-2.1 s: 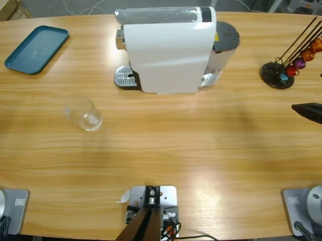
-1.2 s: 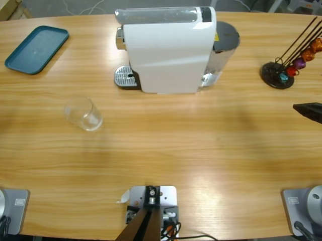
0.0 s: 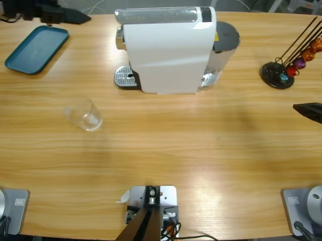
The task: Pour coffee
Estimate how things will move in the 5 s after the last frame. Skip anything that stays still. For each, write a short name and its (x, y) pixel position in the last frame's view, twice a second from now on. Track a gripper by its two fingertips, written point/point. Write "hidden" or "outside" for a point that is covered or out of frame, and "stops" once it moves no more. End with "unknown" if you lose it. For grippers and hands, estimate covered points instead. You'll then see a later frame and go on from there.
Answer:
silver coffee machine lever: (156, 16) (156, 16) (156, 16) (156, 16) (156, 15) (158, 11) (174, 4) (193, 3) stops
robot's left gripper: (77, 11)/outside (100, 15)/outside (105, 14)/(112, 1) (110, 12)/(110, 12) (108, 11)/(108, 11) (106, 4)/(106, 4) outside outside (11, 41)/(26, 81) outside/(12, 89) outside/(13, 90)
robot's right gripper: (308, 107)/outside (308, 106)/outside (311, 108)/outside (311, 108)/outside (311, 108)/outside (311, 108)/outside (311, 108)/outside outside outside (314, 49)/outside (312, 50)/outside

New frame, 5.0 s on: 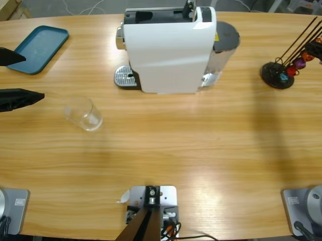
orange coffee capsule: (317, 45) (317, 45) (318, 44) (318, 44) (318, 45) (318, 45) (319, 42) (321, 39) hidden hidden (147, 1)
robot's left gripper: outside/(13, 90) (2, 57)/(16, 94) (2, 57)/(16, 94) (3, 58)/(17, 95) (4, 60)/(18, 97) (4, 60)/(18, 97) (7, 64)/(20, 101) (7, 65)/(21, 103) (11, 71)/(24, 109) (14, 72)/(26, 110) (3, 81)/(19, 117)
robot's right gripper: (312, 50)/outside (313, 48)/outside (315, 50)/outside (317, 51)/outside (319, 50)/outside (314, 50)/outside (320, 50)/outside (320, 50)/outside outside (302, 31)/(307, 30) (185, 6)/(188, 1)

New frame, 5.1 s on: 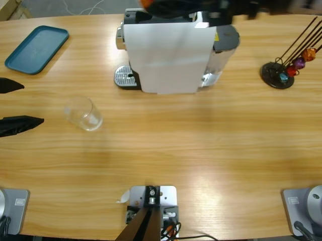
orange coffee capsule: (147, 1) (117, 1) (131, 6) (135, 9) (137, 2) (137, 1) (136, 3) (136, 4) (135, 5) (139, 15) hidden
robot's left gripper: (2, 82)/(19, 118) outside/(14, 120) (0, 89)/(16, 125) (2, 91)/(17, 127) (2, 91)/(17, 127) (2, 91)/(18, 127) (2, 93)/(18, 128) (4, 94)/(20, 129) (4, 94)/(20, 129) stops
robot's right gripper: (160, 6)/(163, 2) (132, 9)/(135, 5) (142, 19)/(145, 16) (146, 19)/(149, 17) (146, 7)/(150, 5) (147, 8)/(151, 5) (146, 12)/(150, 9) (143, 17)/(147, 14) (142, 18)/(149, 13) (140, 20)/(153, 11) outside

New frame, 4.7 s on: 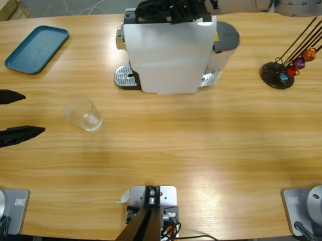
silver coffee machine lever: hidden (194, 3) (194, 3) (194, 3) (194, 3) (192, 3) (184, 3) (162, 5) (155, 9) (155, 15) (155, 16)
robot's left gripper: (5, 94)/(21, 129) (5, 92)/(21, 126) outside outside outside outside outside outside outside stops
robot's right gripper: (140, 17)/(162, 2) outside outside outside outside outside outside outside (136, 12)/(136, 12) (138, 17)/(138, 17) (113, 15)/(155, 19)

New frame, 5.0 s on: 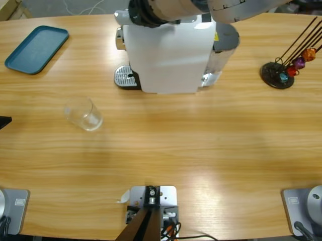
clear glass cup: (84, 113) (84, 113) (84, 113) (86, 113) (87, 112) (85, 109) (70, 106) (78, 74) (97, 70) (116, 67) (119, 66)
robot's left gripper: outside outside (27, 109)/(46, 131) (67, 108)/(89, 127) (74, 105)/(95, 121) (82, 110)/(83, 110) (64, 103)/(65, 104) (74, 68)/(74, 70) (99, 56)/(100, 57) (113, 57)/(115, 61) (113, 48)/(120, 71)
robot's right gripper: (113, 15)/(155, 19) outside (239, 36)/(280, 9) (253, 63)/(290, 35) (256, 66)/(293, 38) (260, 68)/(296, 40) (263, 68)/(299, 40) (276, 78)/(310, 42) (280, 79)/(315, 42) (284, 73)/(319, 38) (286, 70)/outside

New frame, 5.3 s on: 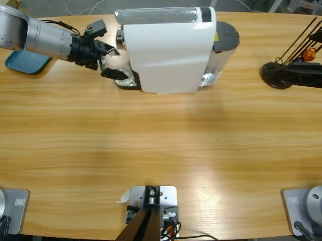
robot's left gripper: (113, 49)/(120, 72) (78, 38)/(88, 62) (48, 85)/(64, 110) (36, 85)/(56, 106) (36, 85)/(57, 105) (37, 85)/(57, 105) (37, 84)/(57, 104) (37, 85)/(58, 105) (37, 84)/(58, 104) (36, 84)/(56, 104) (34, 82)/(54, 103)
robot's right gripper: (286, 70)/outside (314, 30)/(314, 30) outside outside outside (210, 1)/(210, 1) (208, 5)/(208, 5) (201, 8)/(216, 3) outside outside (192, 15)/outside

